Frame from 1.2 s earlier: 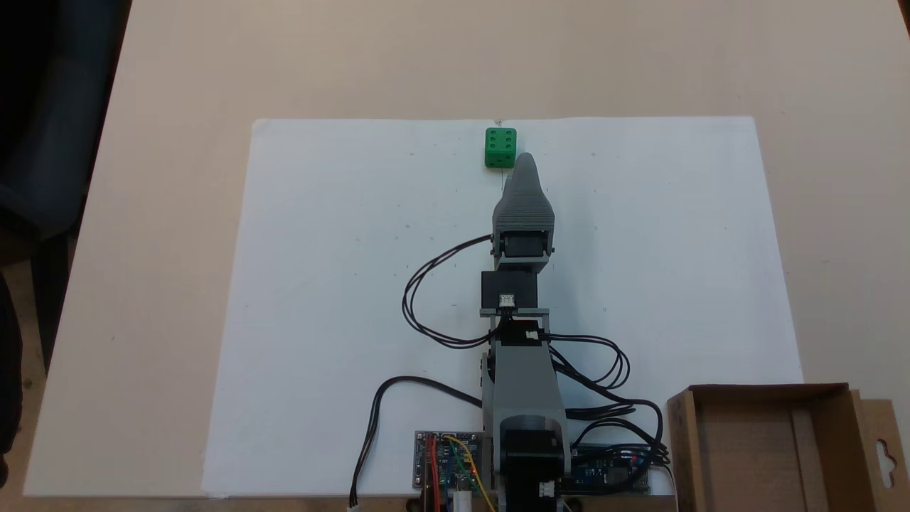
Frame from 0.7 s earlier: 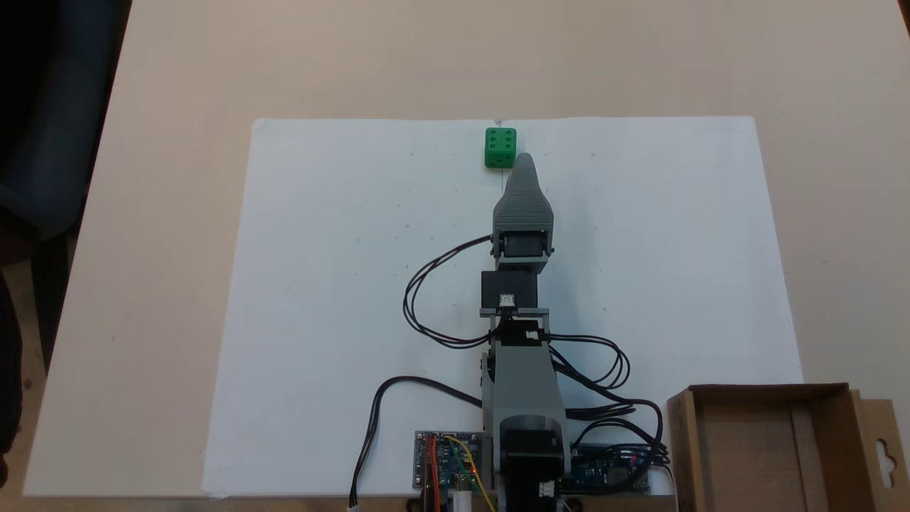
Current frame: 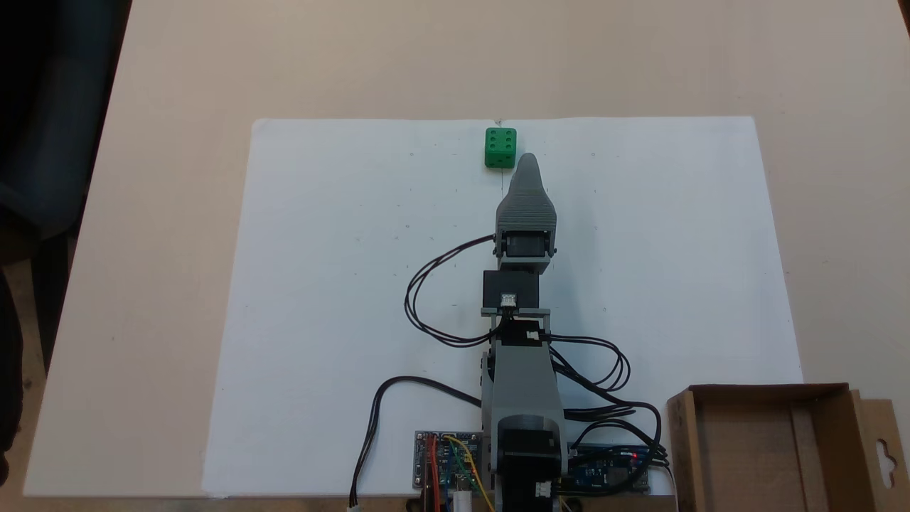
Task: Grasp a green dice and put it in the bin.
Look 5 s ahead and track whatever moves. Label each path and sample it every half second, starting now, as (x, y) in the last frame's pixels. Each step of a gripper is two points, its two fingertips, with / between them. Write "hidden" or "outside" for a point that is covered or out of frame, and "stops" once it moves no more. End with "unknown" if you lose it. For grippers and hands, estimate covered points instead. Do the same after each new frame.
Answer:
grey robot gripper: (529, 154)/(528, 161) (527, 159)/(526, 166) (531, 130)/(530, 138) (533, 85)/(531, 101) (526, 84)/(525, 118) (513, 99)/(513, 144) (508, 110)/(508, 156) (506, 119)/(506, 164) (502, 131)/(503, 163) (500, 138)/(501, 162) (513, 134)/(513, 156)

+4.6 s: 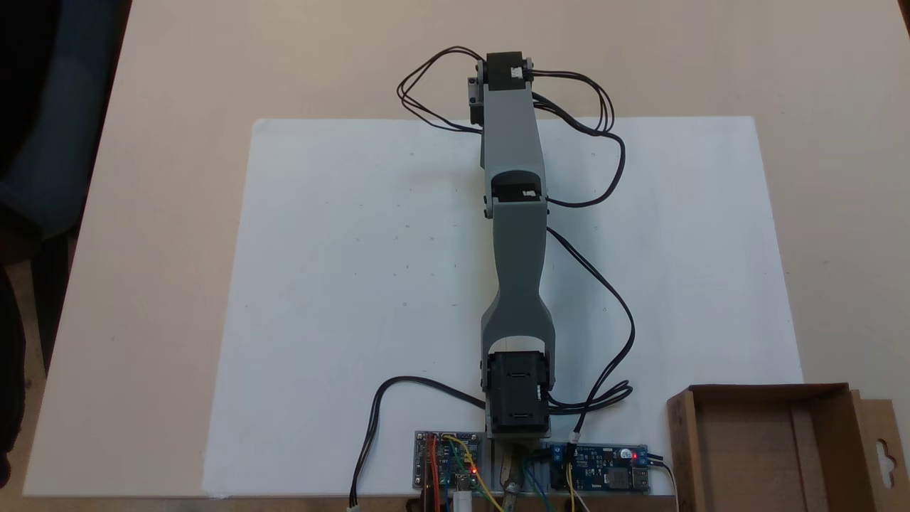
grey robot gripper: (500, 139)/(500, 162) (516, 132)/(516, 155) (605, 229)/(598, 243) (694, 327)/(679, 331) (783, 424)/(761, 420) (777, 438)/(749, 430) (773, 449)/(737, 438) (791, 309)/(761, 311) (750, 161)/(734, 176) (602, 149)/(596, 160) (539, 149)/(536, 157)

